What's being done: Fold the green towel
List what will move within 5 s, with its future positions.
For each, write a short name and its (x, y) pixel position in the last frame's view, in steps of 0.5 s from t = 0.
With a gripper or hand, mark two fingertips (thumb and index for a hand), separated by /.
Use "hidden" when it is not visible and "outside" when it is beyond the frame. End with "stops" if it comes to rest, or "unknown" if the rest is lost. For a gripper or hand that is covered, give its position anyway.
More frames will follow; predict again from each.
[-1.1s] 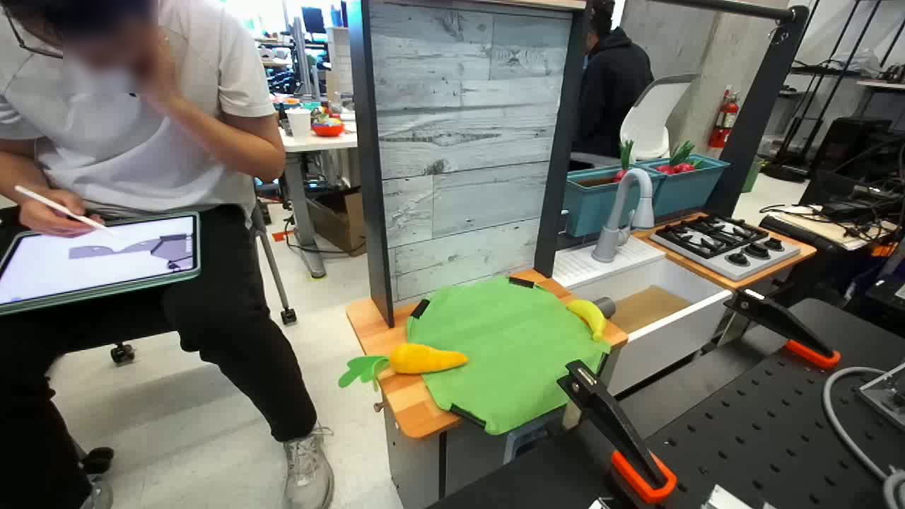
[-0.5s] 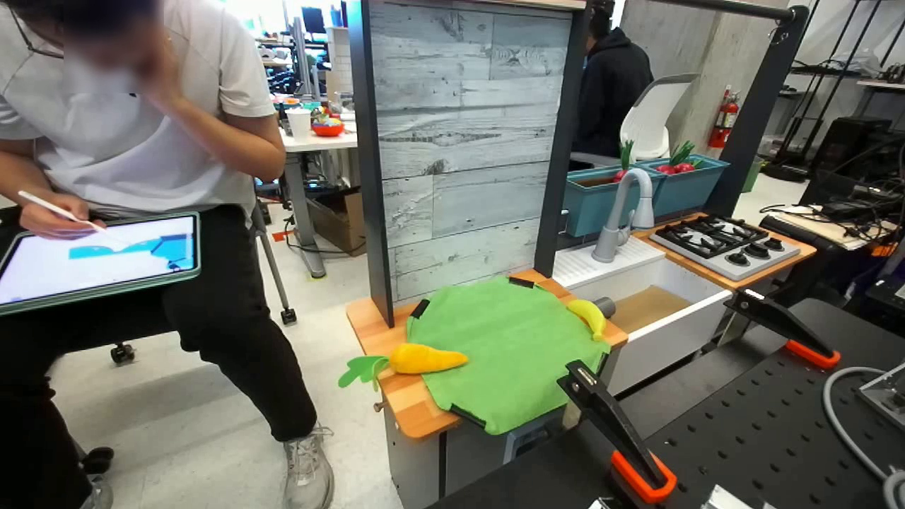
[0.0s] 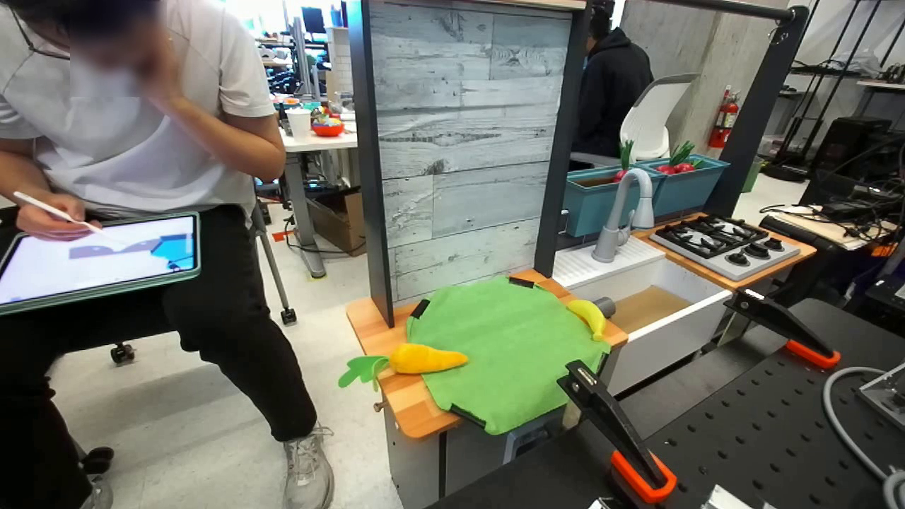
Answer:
white stylus: (59, 212) (52, 213) (45, 213) (39, 215) (34, 217) (33, 221) (39, 221) (45, 221) (53, 219) (65, 214) (75, 214)
hand on the left: (82, 216)/(81, 229) (78, 218)/(75, 229) (74, 219)/(69, 229) (66, 220)/(60, 230) (56, 221)/(50, 231) (50, 222)/(44, 233) (57, 216)/(54, 229) (64, 211)/(64, 225) (76, 211)/(75, 224) (98, 220)/(89, 230) (109, 225)/(99, 235)
gripper: outside outside outside (762, 12)/(684, 19) (761, 15)/(683, 22) (673, 91)/(622, 101) (609, 157)/(577, 168) (587, 207)/(564, 219) (579, 239)/(560, 256) (572, 257)/(553, 277) (557, 265)/(539, 289)

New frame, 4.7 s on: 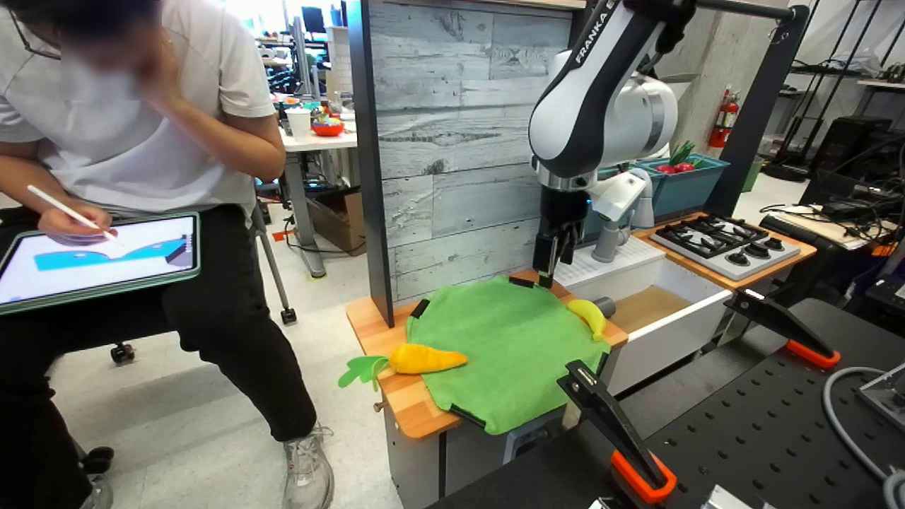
green towel: (505, 351) (505, 351) (505, 350) (505, 349) (507, 344) (509, 339) (509, 335) (498, 333) (491, 338) (492, 347) (498, 349)
orange plush carrot: (409, 362) (409, 362) (409, 362) (410, 360) (415, 356) (419, 353) (423, 349) stops
yellow toy banana: (590, 315) (590, 315) (590, 315) (590, 315) (588, 310) (586, 304) (583, 299) (573, 295) (603, 311) (612, 321) (612, 322)
hand on the left: (107, 223)/(96, 233) (109, 225)/(100, 235) (91, 210)/(92, 223) (92, 223)/(86, 236) (89, 222)/(82, 235) (86, 221)/(78, 233) (83, 221)/(75, 232) (82, 222)/(74, 233) (105, 215)/(109, 227) (108, 217)/(110, 230) (106, 221)/(106, 235)
gripper: (565, 264)/(547, 286) (552, 264)/(532, 288) (550, 277)/(530, 301) (542, 284)/(524, 304) (535, 293)/(529, 299) (531, 294)/(528, 297) (512, 280)/(509, 283) (482, 269)/(478, 272) (452, 294)/(449, 297) (467, 322)/(464, 326) (493, 338)/(489, 344)

